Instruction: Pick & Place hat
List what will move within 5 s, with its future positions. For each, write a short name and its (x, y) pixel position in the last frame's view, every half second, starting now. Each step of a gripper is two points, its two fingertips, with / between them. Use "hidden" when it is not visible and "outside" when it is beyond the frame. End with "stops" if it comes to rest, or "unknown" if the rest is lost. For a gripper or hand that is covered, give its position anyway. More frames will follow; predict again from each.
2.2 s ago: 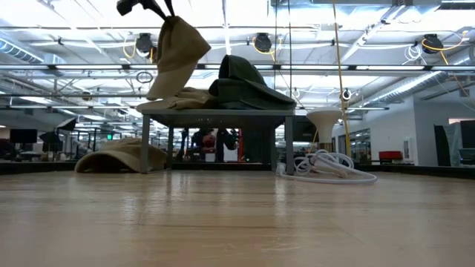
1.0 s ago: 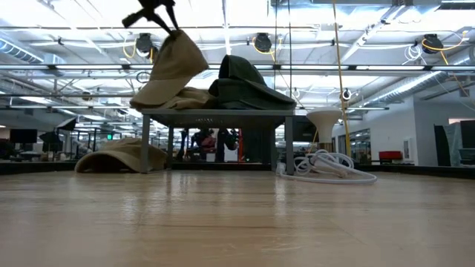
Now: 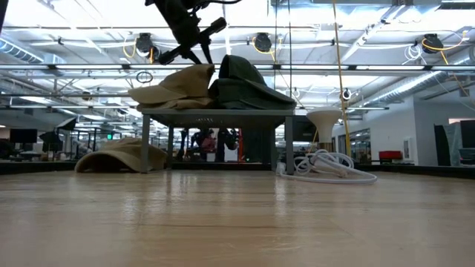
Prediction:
tan baseball cap: (177, 85) (179, 85) (181, 85) (183, 85) (183, 85) (181, 91) stops
robot's left gripper: (214, 71)/(211, 73) (222, 67)/(217, 71) (218, 55)/(210, 62) (183, 54)/(186, 52) (163, 65)/(172, 61) (168, 90)/(178, 89) (171, 91)/(180, 90) (167, 66)/(176, 63) (122, 67)/(133, 68) (123, 84)/(134, 83) (130, 111)/(140, 111)

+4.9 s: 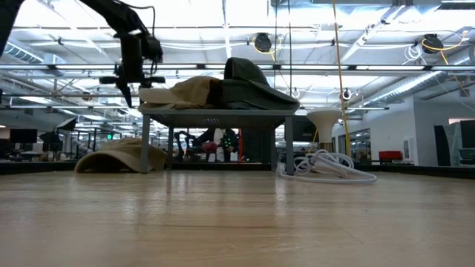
tan baseball cap: (122, 156) (122, 156) (122, 156) (122, 157) (124, 151) (128, 139) (123, 115) (121, 95) (155, 60) (169, 29) (176, 42)
robot's left gripper: (132, 108)/(142, 107) (121, 119)/(131, 120) (121, 128)/(136, 131) (120, 141)/(135, 144) (129, 147)/(134, 148) (129, 124)/(130, 124) (121, 95)/(121, 95) (122, 78)/(122, 78) (152, 39)/(152, 39) (162, 4)/(162, 4) (172, 27)/(173, 27)

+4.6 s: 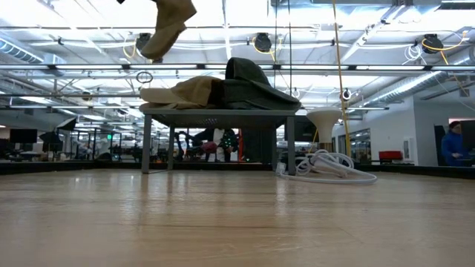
tan baseball cap: (170, 24) (177, 47) (185, 70) (186, 76) stops
robot's left gripper: (164, 4)/(165, 4) (178, 31)/(179, 31) (195, 50)/(196, 50) (205, 65)/(206, 65) (209, 86)/(210, 86) (208, 78)/(214, 77) (197, 46)/(208, 39) outside outside outside (102, 36)/(102, 18)
robot's right gripper: outside outside outside outside outside outside outside outside outside outside/(352, 9) (357, 7)/(351, 26)

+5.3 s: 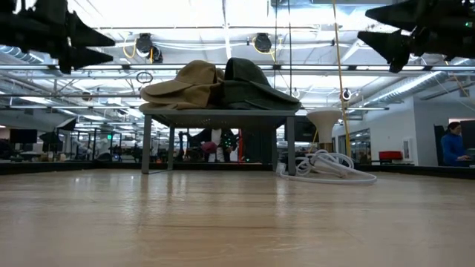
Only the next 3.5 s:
robot's left gripper: (115, 58)/(116, 43) (120, 82)/(122, 69) (121, 95)/(125, 85) stops
robot's right gripper: (362, 21)/(356, 40) (360, 43)/(356, 56) (365, 56)/(361, 67) (364, 79)/(367, 87) (363, 70)/(366, 80) (363, 60)/(366, 73) stops

